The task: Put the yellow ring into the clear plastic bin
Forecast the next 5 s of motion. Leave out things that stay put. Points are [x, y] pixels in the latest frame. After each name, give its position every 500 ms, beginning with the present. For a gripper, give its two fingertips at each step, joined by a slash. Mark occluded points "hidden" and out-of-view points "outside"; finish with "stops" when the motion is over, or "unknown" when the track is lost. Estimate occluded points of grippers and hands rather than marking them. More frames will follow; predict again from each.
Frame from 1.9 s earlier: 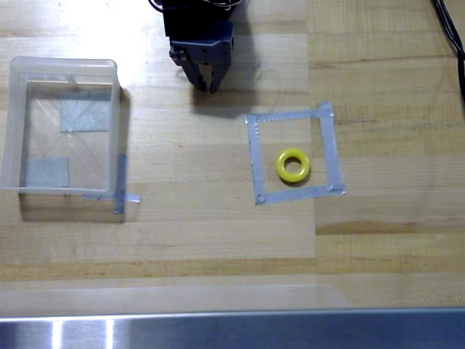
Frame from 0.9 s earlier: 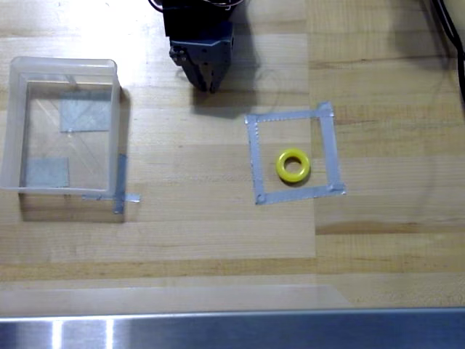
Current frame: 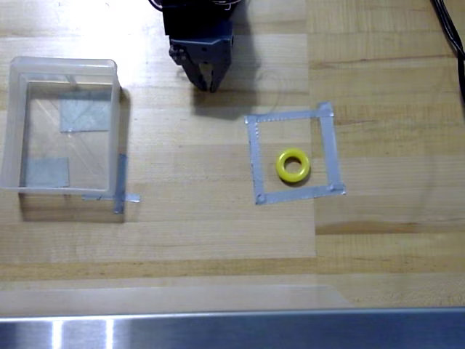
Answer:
yellow ring: [293, 165] [293, 165] [293, 165] [293, 165] [293, 165] [293, 165] [294, 165] [269, 161] [227, 155] [184, 148] [131, 142]
gripper: [209, 87]/[208, 87] [219, 94]/[218, 94] [259, 131]/[258, 131] [286, 164]/[271, 166] [289, 156]/[260, 160] [290, 160]/[261, 163] [294, 172]/[265, 175] [285, 177]/[279, 177] [282, 167]/[278, 167] [203, 158]/[198, 157] [85, 121]/[81, 118]

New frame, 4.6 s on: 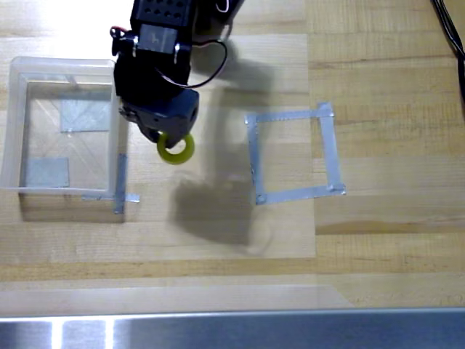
yellow ring: [176, 147] [120, 140] [64, 134] [55, 143] [56, 147] stops
gripper: [173, 152]/[168, 150] [71, 118]/[68, 114] [47, 134]/[44, 130] [47, 147]/[44, 143] [50, 153]/[31, 131] [65, 148]/[45, 130] [163, 117]/[159, 115] [199, 112]/[193, 111] [201, 104]/[195, 103] [203, 99]/[197, 98] [203, 99]/[197, 98]

